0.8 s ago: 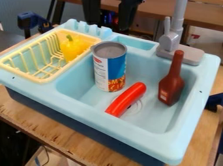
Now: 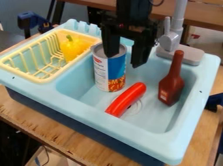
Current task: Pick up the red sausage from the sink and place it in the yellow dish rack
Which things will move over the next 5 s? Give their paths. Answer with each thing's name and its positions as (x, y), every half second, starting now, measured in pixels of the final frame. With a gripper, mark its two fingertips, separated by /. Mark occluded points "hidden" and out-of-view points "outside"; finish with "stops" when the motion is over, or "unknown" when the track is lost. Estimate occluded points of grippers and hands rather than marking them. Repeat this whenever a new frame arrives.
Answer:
red sausage: (124, 100) (124, 100) (125, 100) (127, 101) (124, 101) (126, 98) (103, 75) (73, 46) (52, 31) (43, 38) (33, 45)
black robot gripper: (111, 56)/(139, 66) (115, 72)/(142, 81) (114, 89)/(140, 99) (111, 105)/(137, 115) (109, 108)/(129, 116) (112, 106)/(129, 113) (89, 82)/(110, 89) (58, 55)/(84, 60) (36, 41)/(65, 45) (29, 48)/(54, 50) (21, 56)/(44, 54)

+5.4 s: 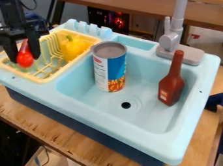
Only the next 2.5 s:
red sausage: (26, 51) (42, 57) (50, 63) (46, 69) (48, 68) (49, 69)
black robot gripper: (15, 62)/(36, 58) (32, 67)/(52, 63) (40, 73)/(59, 69) (35, 78)/(54, 74) (39, 67)/(64, 64) (53, 40)/(85, 42)

